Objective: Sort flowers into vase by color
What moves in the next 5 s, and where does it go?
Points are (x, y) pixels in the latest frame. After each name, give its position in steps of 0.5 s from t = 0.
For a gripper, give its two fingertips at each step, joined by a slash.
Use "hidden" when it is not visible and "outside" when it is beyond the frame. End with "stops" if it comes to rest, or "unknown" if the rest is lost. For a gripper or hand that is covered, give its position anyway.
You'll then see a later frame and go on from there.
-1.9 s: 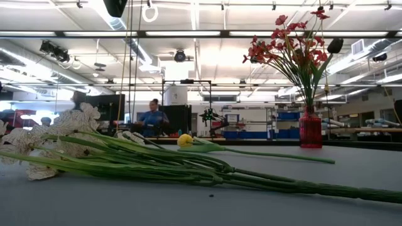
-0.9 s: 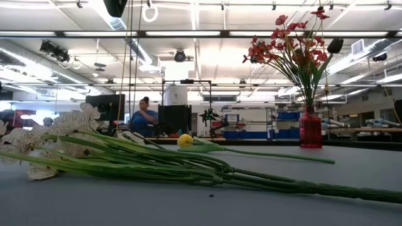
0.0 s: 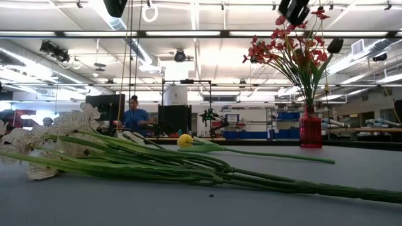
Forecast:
robot's right gripper: outside (230, 92)/(236, 101) (217, 148)/(225, 151) (224, 154)/(229, 156) (223, 127)/(223, 127) (218, 23)/(218, 24) outside outside outside outside outside

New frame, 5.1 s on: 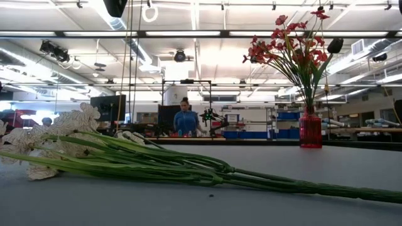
robot's right gripper: outside outside outside outside outside outside (181, 32)/(187, 52) (172, 99)/(184, 115) (141, 140)/(164, 156) (133, 127)/(157, 153) (151, 170)/(166, 178)

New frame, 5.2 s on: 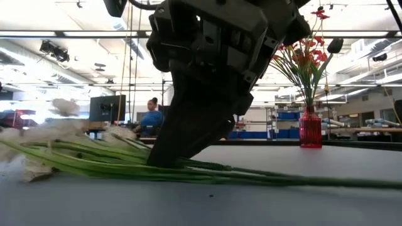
white flower bunch: (148, 161) (147, 155) (154, 146) (154, 145) (151, 145) (144, 118) hidden hidden hidden hidden hidden
robot's right gripper: (160, 175)/(167, 179) (161, 160)/(162, 161) (187, 152)/(189, 153) (188, 146)/(191, 148) (188, 165)/(187, 160) (182, 132)/(183, 133) (204, 37)/(204, 38) outside outside outside outside

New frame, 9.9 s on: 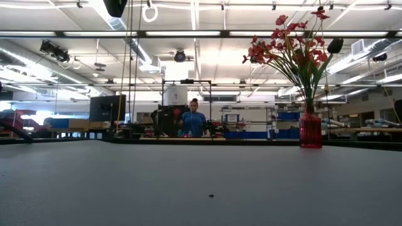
robot's left gripper: outside outside outside outside outside outside outside (127, 41)/(127, 41) (116, 47)/(116, 47) (115, 56)/(115, 56) (110, 62)/(109, 62)
robot's right gripper: outside outside outside outside outside outside outside (312, 4)/(312, 5) (325, 22)/(325, 23) (318, 38)/(318, 38) (317, 45)/(317, 45)

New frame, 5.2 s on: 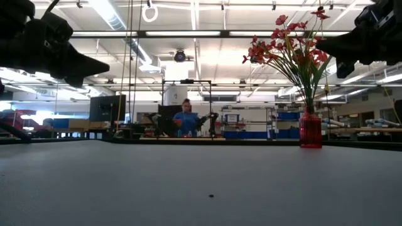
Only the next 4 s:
robot's left gripper: (108, 69)/(108, 69) (106, 75)/(106, 74) (106, 79)/(106, 79) (109, 63)/(108, 62) (96, 52)/(96, 51) (94, 56)/(94, 56) stops
robot's right gripper: (315, 46)/(315, 46) (315, 56)/(314, 56) stops

